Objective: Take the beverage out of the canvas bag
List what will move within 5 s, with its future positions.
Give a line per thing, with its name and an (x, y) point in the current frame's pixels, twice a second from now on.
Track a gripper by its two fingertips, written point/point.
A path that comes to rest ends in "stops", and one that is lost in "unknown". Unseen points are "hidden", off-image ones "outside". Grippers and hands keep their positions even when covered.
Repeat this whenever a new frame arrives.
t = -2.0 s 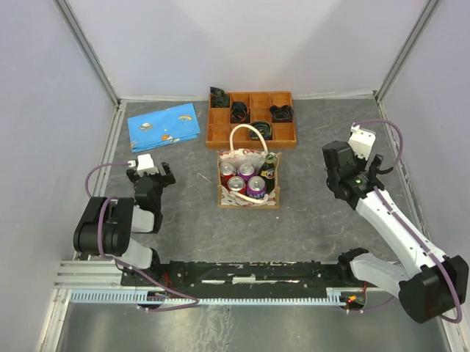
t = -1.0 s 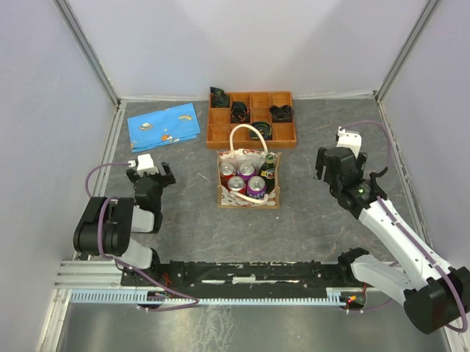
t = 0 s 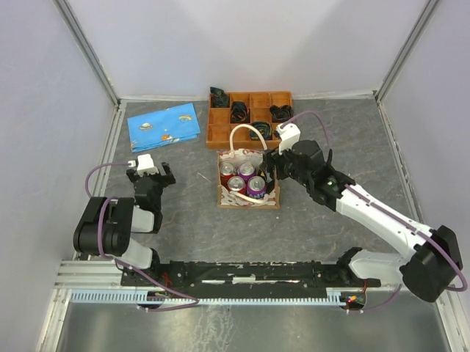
green glass bottle: (268, 173) (268, 173) (268, 173) (268, 173) (267, 171) (277, 150) (303, 134) (319, 155) (309, 160) stops
robot's right gripper: (260, 166)/(278, 157) (258, 163)/(274, 155) (260, 160)/(273, 154) (262, 158)/(269, 155) (260, 154)/(266, 150) (265, 129)/(273, 124) (314, 99)/(324, 97) (321, 133)/(329, 132) (311, 137)/(319, 137) (304, 137)/(319, 137) (295, 130)/(320, 128)

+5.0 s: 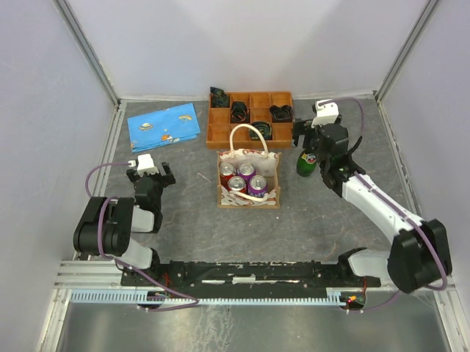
purple soda can: (257, 187) (257, 187) (257, 187) (257, 187) (257, 187) (257, 186) (258, 180) (267, 158) hidden (311, 184) (307, 186)
robot's right gripper: (292, 128)/(318, 125) (257, 142)/(276, 131) (250, 178)/(268, 165) (250, 189)/(269, 175) (249, 193)/(267, 179) (250, 191)/(263, 180) (254, 184)/(268, 172) (267, 144)/(286, 133) (297, 147)/(318, 140) (305, 176)/(324, 173) (298, 180)/(317, 179)

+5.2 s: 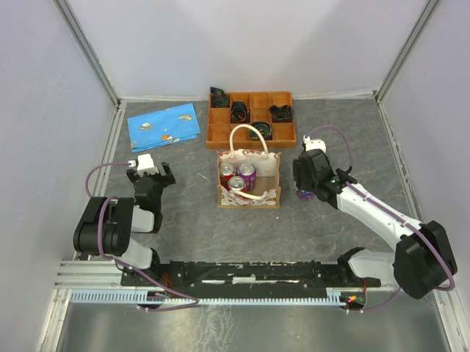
red cola can: (236, 188) (236, 188) (236, 188) (236, 188) (236, 188) (236, 188) (236, 188) (237, 189) (248, 193) (253, 192) (253, 192)
robot's right gripper: (298, 181)/(316, 180) (295, 179)/(320, 179) (295, 165)/(322, 164) (255, 159)/(277, 151) (238, 169)/(259, 160) (238, 170)/(259, 161) (237, 170)/(258, 162) (237, 172)/(256, 165) (242, 182)/(260, 175) (242, 181)/(260, 174) (240, 176)/(260, 168)

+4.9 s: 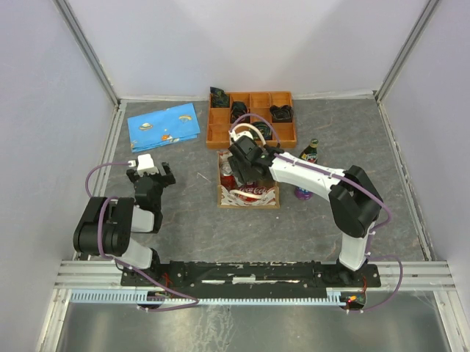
purple soda can: (248, 176) (249, 175) (250, 173) hidden (285, 128) (283, 151) (283, 154) (283, 155) (283, 155) (283, 154) hidden
robot's right gripper: (242, 179)/(260, 171) (241, 175)/(258, 168) (242, 170)/(259, 161) (259, 127)/(280, 119) (280, 124)/(299, 120) (276, 149)/(294, 145) (275, 151)/(293, 148) (275, 151)/(293, 148) (272, 151)/(295, 147) (259, 135)/(285, 126) (248, 162)/(270, 148)

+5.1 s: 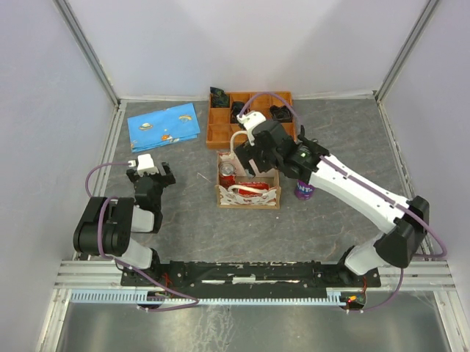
red cola can: (253, 189) (253, 189) (252, 193) (255, 193) (259, 182) (263, 167) (276, 163) (289, 154) (294, 155) (294, 178) (295, 197)
robot's right gripper: (246, 166)/(268, 152) (240, 194)/(257, 179) (238, 205)/(253, 189) (239, 199)/(249, 189) (246, 180)/(259, 167) (256, 170)/(271, 157) (262, 161)/(280, 151) (286, 149)/(305, 145) (293, 145)/(311, 145) (291, 169)/(309, 167) (289, 196)/(305, 193)

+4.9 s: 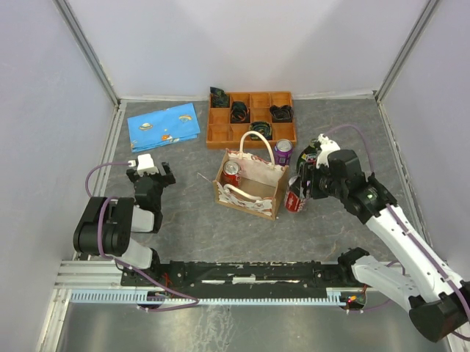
red cola can: (296, 194) (291, 204) (289, 197) stops
red cola can: (232, 174) (232, 174) (232, 174) (231, 174) (231, 174) (231, 174) (231, 174) (231, 174) (231, 174) hidden (222, 170)
patterned canvas bag: (251, 183) (251, 183) (251, 183) (251, 183) (250, 183) (250, 183) (250, 183) (250, 183) (250, 183) (248, 181) (241, 176)
robot's right gripper: (290, 188)/(307, 185) (284, 198)/(300, 194) (282, 192)/(299, 188) (279, 189)/(296, 186) (283, 196)/(300, 192) (276, 187)/(300, 180) (244, 173)/(267, 161) (227, 177)/(247, 163) (224, 178)/(243, 164) (224, 179)/(239, 167) (218, 176)/(231, 165)

